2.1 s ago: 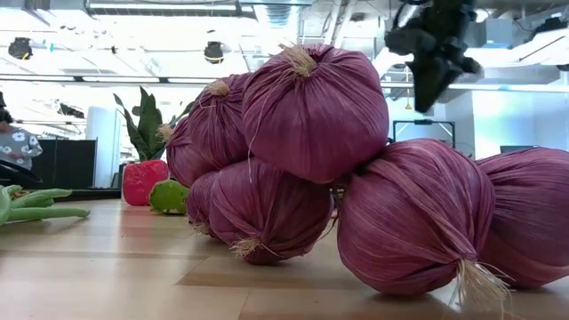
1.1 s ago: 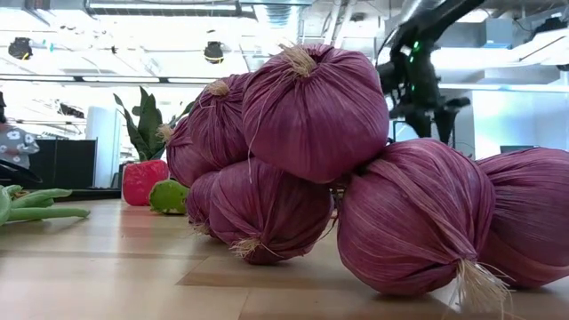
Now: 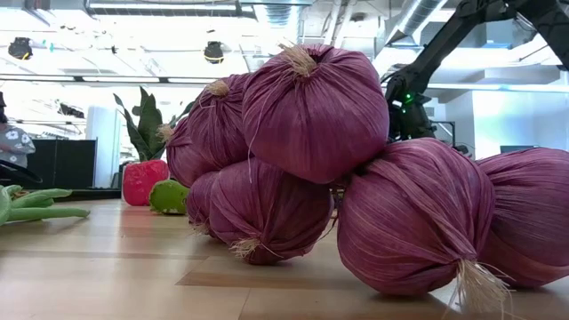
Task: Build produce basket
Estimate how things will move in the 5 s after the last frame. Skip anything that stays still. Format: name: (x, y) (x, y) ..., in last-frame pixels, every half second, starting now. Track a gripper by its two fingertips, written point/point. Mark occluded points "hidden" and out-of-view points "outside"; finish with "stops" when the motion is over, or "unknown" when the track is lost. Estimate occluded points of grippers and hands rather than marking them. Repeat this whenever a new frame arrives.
yellow-orange round fruit: hidden hidden (418, 103) (378, 14) hidden hidden hidden hidden hidden hidden hidden
robot's left gripper: outside outside outside (185, 10)/(189, 10) (179, 18)/(181, 15) (179, 18)/(181, 16) (179, 18)/(181, 16) (177, 18)/(182, 15) (128, 59)/(137, 62) (109, 82)/(113, 82) (143, 69)/(143, 62)
robot's right gripper: (431, 198)/(445, 195) (429, 197)/(436, 195) (417, 111)/(423, 112) (379, 12)/(381, 21) (364, 107)/(365, 113) (342, 158)/(345, 160) (345, 176)/(349, 178) (350, 142)/(356, 143) (362, 87)/(364, 88) (392, 11)/(398, 24) outside

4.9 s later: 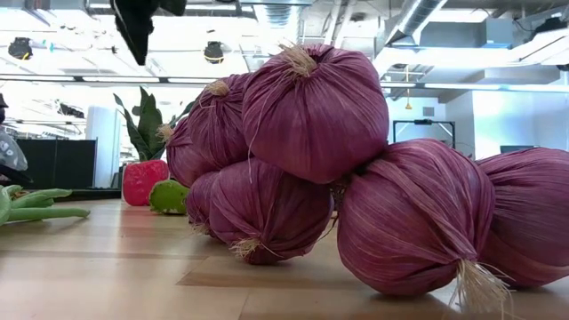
red bell pepper: (146, 183) (146, 183) (146, 183) (146, 183) (146, 183) (146, 183) (147, 183) (151, 182) (155, 181) (157, 164) (186, 120)
robot's left gripper: (141, 66)/(142, 58) (140, 81)/(141, 75) (149, 132)/(151, 130) (134, 144)/(137, 149) (140, 146)/(144, 150) (140, 148)/(144, 150) (142, 150)/(147, 152) (141, 168)/(141, 173) (146, 167)/(146, 169) (152, 148)/(152, 148) (160, 99)/(160, 99)
robot's right gripper: outside outside outside outside outside/(420, 0) outside/(420, 0) outside outside outside outside outside

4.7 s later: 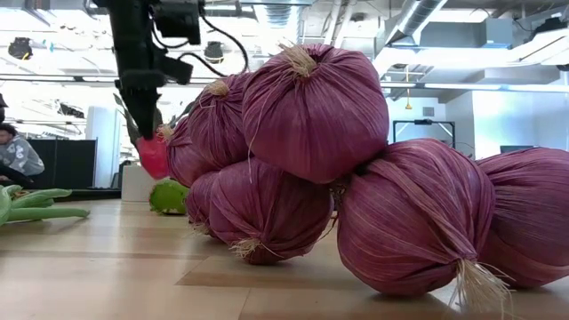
red bell pepper: (157, 155) (204, 97) (242, 52) hidden hidden hidden hidden hidden hidden hidden hidden
robot's left gripper: (148, 137)/(148, 137) (179, 62)/(179, 62) (238, 55)/(238, 55) (253, 128)/(253, 128) (246, 144)/(246, 145) (237, 138)/(232, 140) (204, 45)/(205, 42) (136, 35)/(141, 30) (58, 108)/(71, 108) (65, 118)/(78, 117) (28, 128)/(56, 128)

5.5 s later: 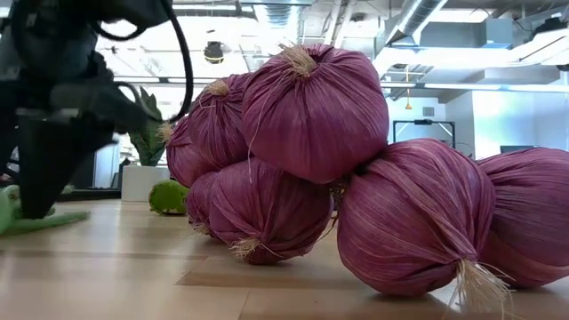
bunch of green beans: (28, 209) (36, 208) (43, 206) (56, 155) (76, 49) (162, 38) (231, 31) (276, 31) (309, 81) hidden hidden
robot's left gripper: outside/(29, 219) outside/(37, 242) (20, 238)/(26, 238) (74, 149)/(75, 149) (164, 1)/(165, 0) outside outside outside outside (328, 102)/(328, 102) (333, 144)/(333, 144)

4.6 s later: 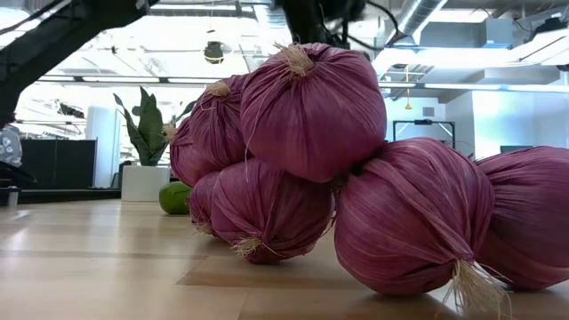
bunch of green beans: hidden hidden hidden (327, 138) (329, 136) (332, 134) (335, 135) (337, 137) (338, 138) stops
robot's left gripper: (331, 115)/(331, 115) (334, 144)/(335, 144) (339, 143)/(351, 140) (334, 102)/(346, 98) (317, 72)/(329, 65) (285, 67)/(286, 71) (293, 100)/(290, 110) (295, 77)/(285, 87) (299, 93)/(284, 102) (302, 119)/(286, 132) (317, 108)/(303, 122)

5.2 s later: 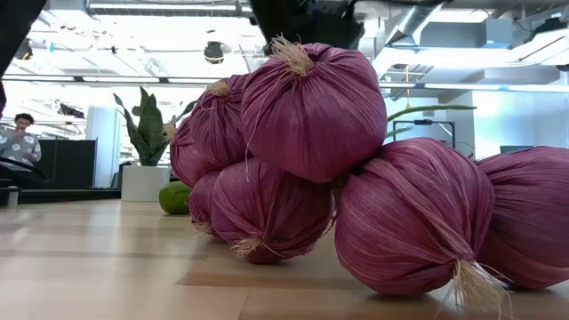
string of red onions: (368, 175) (368, 175) (368, 175) (368, 175) (368, 175) (361, 175) (352, 174) (349, 173) (356, 174) (363, 174) (367, 174)
robot's left gripper: (319, 93)/(307, 107) (326, 80)/(328, 83) (287, 81)/(288, 80) outside outside outside outside outside outside outside outside
robot's right gripper: outside outside outside outside outside (302, 35)/(314, 105) (202, 65)/(251, 121) (228, 193)/(274, 204) (256, 206)/(278, 209) (239, 149)/(240, 149) outside

